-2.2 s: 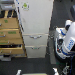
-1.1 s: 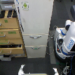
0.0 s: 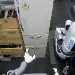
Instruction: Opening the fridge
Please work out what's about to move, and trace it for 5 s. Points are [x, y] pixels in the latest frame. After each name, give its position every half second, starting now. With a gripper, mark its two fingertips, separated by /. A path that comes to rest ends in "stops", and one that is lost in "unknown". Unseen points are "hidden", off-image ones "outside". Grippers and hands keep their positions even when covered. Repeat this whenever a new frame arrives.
robot's right gripper: [30, 49]/[35, 53] [30, 40]/[35, 43] [29, 35]/[34, 37] [26, 30]/[31, 31] [24, 25]/[29, 27] [20, 23]/[26, 24] [18, 22]/[24, 23] [19, 21]/[24, 21] [20, 24]/[23, 24] [20, 23]/[22, 23] [20, 24]/[22, 24]

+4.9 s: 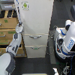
white fridge door: [35, 15] [34, 16] [34, 19] [34, 22] [43, 28] [53, 29] [62, 29] [64, 27] [65, 26] [66, 25] [66, 25]
robot's right gripper: [20, 24]/[22, 24] [20, 27]/[22, 27] [23, 34]/[24, 35] [22, 42]/[22, 43] [4, 74]/outside [19, 56]/[20, 64] [37, 51]/[38, 60] [56, 52]/[58, 63] outside outside outside

